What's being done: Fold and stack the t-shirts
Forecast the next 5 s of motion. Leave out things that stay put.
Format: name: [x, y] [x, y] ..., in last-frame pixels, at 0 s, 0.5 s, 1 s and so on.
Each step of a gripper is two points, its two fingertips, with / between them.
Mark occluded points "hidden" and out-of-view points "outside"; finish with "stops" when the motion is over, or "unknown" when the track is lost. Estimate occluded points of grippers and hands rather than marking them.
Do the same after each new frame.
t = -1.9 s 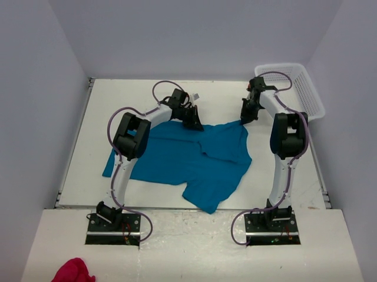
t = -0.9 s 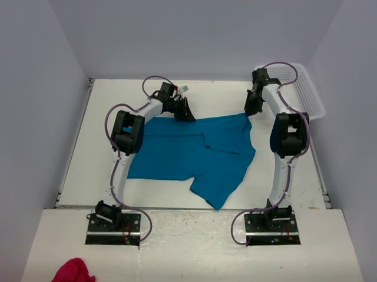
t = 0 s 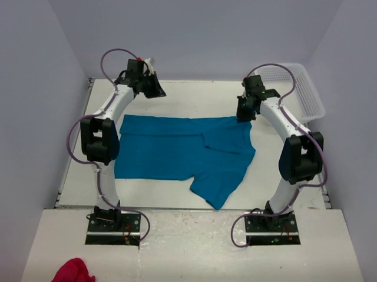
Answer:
teal t-shirt: [191, 154] [191, 154] [189, 152] [185, 149] stops
robot's left gripper: [166, 95]/[166, 95] [150, 114]/[150, 114] [153, 120]/[153, 120] [149, 113]/[149, 113] [150, 113]/[150, 113] [150, 113]/[150, 113] [150, 113]/[150, 113] [150, 113]/[150, 113] [141, 113]/[148, 110] [115, 142]/[119, 140] [109, 171]/[114, 168]
robot's right gripper: [238, 121]/[238, 121] [222, 145]/[222, 145] [223, 160]/[224, 160] [219, 182]/[225, 182] [210, 198]/[220, 197] [204, 201]/[212, 200] [205, 200]/[209, 200] [212, 197]/[212, 197] [218, 198]/[218, 198] [216, 197]/[216, 197] [213, 193]/[213, 193]

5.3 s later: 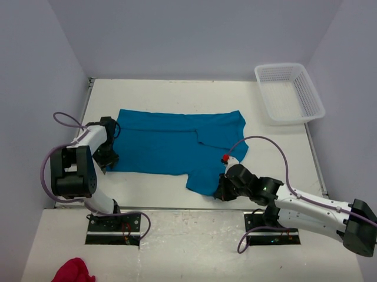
robot's left gripper: [105, 173]/[111, 170] [102, 173]/[108, 170] [101, 172]/[104, 170] [103, 170]/[103, 170] [105, 165]/[105, 165] [98, 167]/[103, 164] [101, 171]/[105, 168] [99, 173]/[106, 168] [105, 170]/[106, 169] [106, 168]/[106, 168] [109, 167]/[109, 167]
robot's right gripper: [214, 195]/[214, 195] [214, 196]/[214, 196] [214, 196]/[214, 196] [214, 197]/[214, 197] [215, 198]/[215, 198] [215, 197]/[215, 197] [214, 196]/[214, 196] [214, 196]/[214, 196] [214, 196]/[214, 196] [216, 196]/[216, 196] [224, 187]/[224, 187]

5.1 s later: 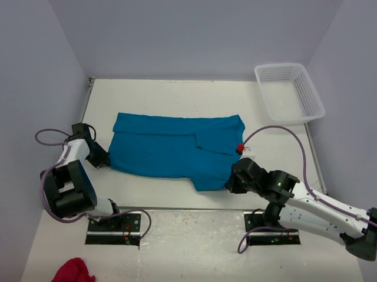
teal t-shirt: [180, 149] [180, 146] [180, 142] [181, 140] stops
robot's left gripper: [110, 164]/[110, 164] [104, 152]/[104, 152] [105, 150]/[105, 150] [106, 145]/[106, 145] [108, 149]/[109, 149] [108, 149]/[108, 149] [105, 143]/[105, 143] [108, 144]/[108, 144] [109, 137]/[109, 137] [113, 131]/[113, 131] [115, 132]/[115, 132]
robot's right gripper: [226, 185]/[226, 185] [224, 174]/[224, 174] [229, 156]/[229, 156] [229, 152]/[229, 152] [228, 151]/[228, 151] [229, 152]/[229, 152] [231, 149]/[231, 149] [232, 143]/[232, 143] [230, 140]/[230, 140] stops

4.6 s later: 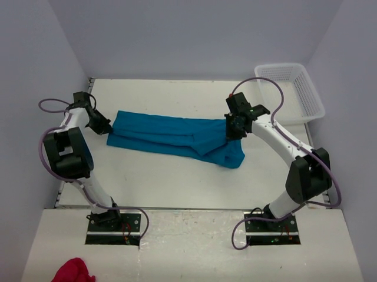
robot's left gripper: [113, 131]/[113, 131] [116, 132]/[116, 132] [110, 130]/[117, 124] [124, 123]/[124, 123] [129, 129]/[129, 129] [127, 136]/[127, 136] [126, 139]/[126, 139] [127, 127]/[127, 127] [127, 124]/[127, 124] [126, 127]/[126, 127] [124, 117]/[124, 117]
robot's right gripper: [229, 139]/[229, 139] [230, 139]/[230, 139] [228, 139]/[228, 139] [228, 134]/[228, 134] [230, 131]/[230, 131] [232, 132]/[232, 132] [231, 132]/[231, 132] [231, 132]/[231, 132] [231, 130]/[231, 130] [233, 118]/[233, 118] [230, 114]/[245, 115]

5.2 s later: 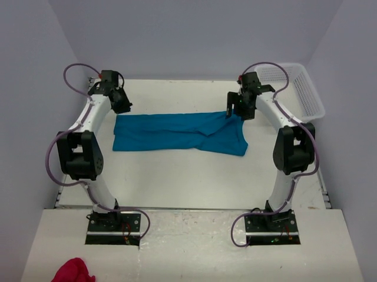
teal t-shirt: [183, 132] [183, 132] [183, 132] [183, 132] [184, 134] [185, 134] [185, 135] [184, 135] [186, 133] [190, 129] [191, 127]
robot's left gripper: [131, 110]/[131, 110] [168, 126]/[168, 126] [186, 140]/[186, 140] [185, 144]/[185, 144] [186, 146]/[186, 146] [187, 148]/[187, 148] [183, 146]/[183, 146] [210, 126]/[210, 126] [216, 136]/[216, 136] [219, 125]/[219, 125] [209, 99]/[209, 99]
robot's right gripper: [226, 118]/[240, 120] [210, 129]/[210, 129] [213, 135]/[213, 135] [212, 138]/[212, 138] [206, 122]/[206, 122] [211, 114]/[211, 114] [223, 141]/[223, 141] [220, 145]/[220, 145] [220, 159]/[220, 159] [216, 170]/[216, 170] [211, 175]/[211, 175]

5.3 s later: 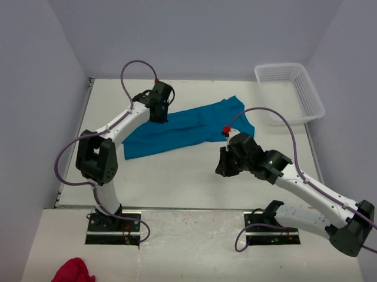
teal t-shirt: [191, 127] [191, 127] [191, 127] [199, 132] [210, 142] [210, 147] [210, 147] [210, 147] [200, 144] [186, 140] [180, 137]
robot's left gripper: [161, 122]/[161, 122] [142, 143]/[142, 143] [145, 150]/[145, 150] [162, 157]/[162, 157] [205, 184]/[205, 184] [211, 113]/[211, 113] [221, 122]/[221, 122] [221, 122]/[221, 122] [212, 120]/[212, 120] [177, 112]/[177, 112] [173, 112]/[173, 112]
robot's right gripper: [216, 171]/[216, 171] [220, 168]/[220, 168] [221, 168]/[221, 168] [221, 166]/[221, 166] [224, 153]/[224, 153] [232, 155]/[232, 155] [224, 166]/[224, 166] [219, 170]/[219, 170] [210, 173]/[210, 173] [190, 176]/[190, 176] [192, 183]/[192, 183]

